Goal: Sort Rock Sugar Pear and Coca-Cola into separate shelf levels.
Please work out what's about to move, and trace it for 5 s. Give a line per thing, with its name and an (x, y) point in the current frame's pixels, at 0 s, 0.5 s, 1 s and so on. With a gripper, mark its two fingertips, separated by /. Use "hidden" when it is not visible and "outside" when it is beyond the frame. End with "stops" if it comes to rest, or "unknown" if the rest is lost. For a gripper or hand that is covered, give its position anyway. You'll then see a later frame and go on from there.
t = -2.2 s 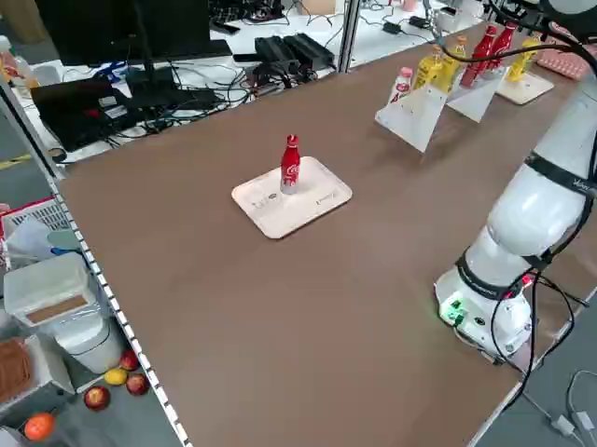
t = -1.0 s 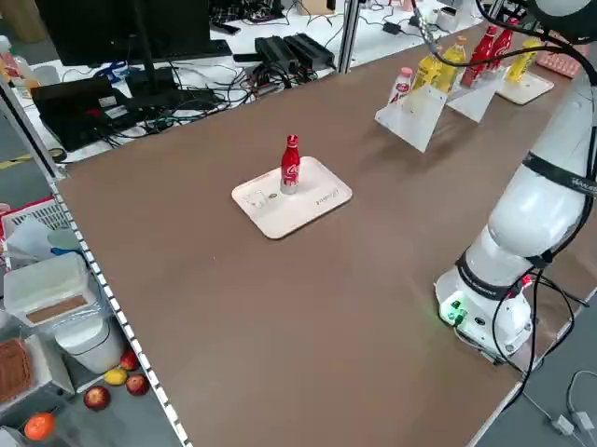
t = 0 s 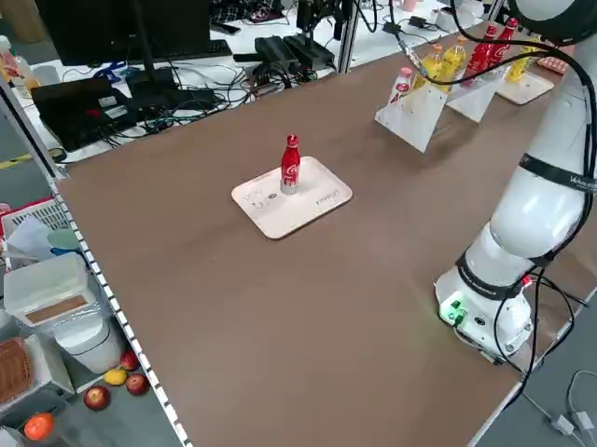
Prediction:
red Coca-Cola bottle: (290, 166) (290, 166) (290, 166) (290, 166) (290, 166) (290, 166) (290, 167) (289, 168) (329, 125) (369, 83) (409, 41)
yellow pear drink bottle: (522, 59) (522, 59) (522, 59) (522, 59) (522, 59) (522, 58) (520, 57) (519, 56) (512, 43) (506, 30) (500, 17)
left gripper: (310, 46)/(337, 39) (304, 77)/(330, 69) (298, 104)/(324, 94) (292, 121)/(318, 110) (286, 132)/(311, 122) (284, 139)/(306, 131) (286, 143)/(302, 138) (287, 148)/(298, 144) (329, 103)/(340, 100) (371, 59)/(382, 56) (413, 14)/(424, 11)

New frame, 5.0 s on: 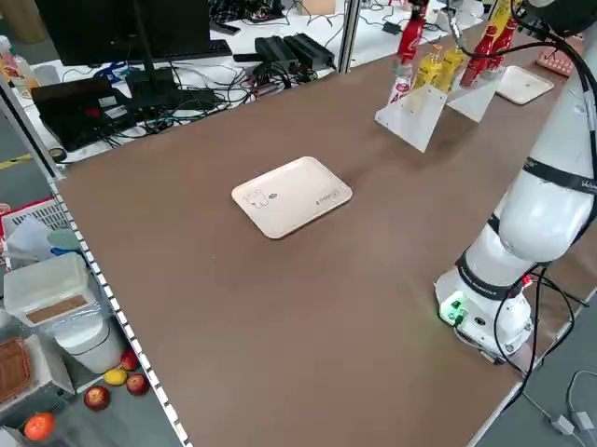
red Coca-Cola bottle: (409, 41) (447, 43) (454, 49) (453, 58) (453, 63) (454, 64) stops
yellow pear drink bottle: (500, 17) (492, 18) (486, 24) (480, 31) (476, 37) (475, 42) (473, 47) stops
left gripper: (413, 14)/(424, 11) (453, 15)/(463, 13) (460, 22)/(470, 20) (459, 31)/(469, 29) (459, 37)/(469, 35) (461, 38)/(471, 37) (462, 40)/(473, 39) stops
right gripper: outside outside outside outside (480, 14)/(490, 14) (479, 20)/(489, 19) (478, 25)/(488, 24) (477, 26)/(488, 25) (477, 27)/(489, 26) (477, 27)/(489, 26) outside

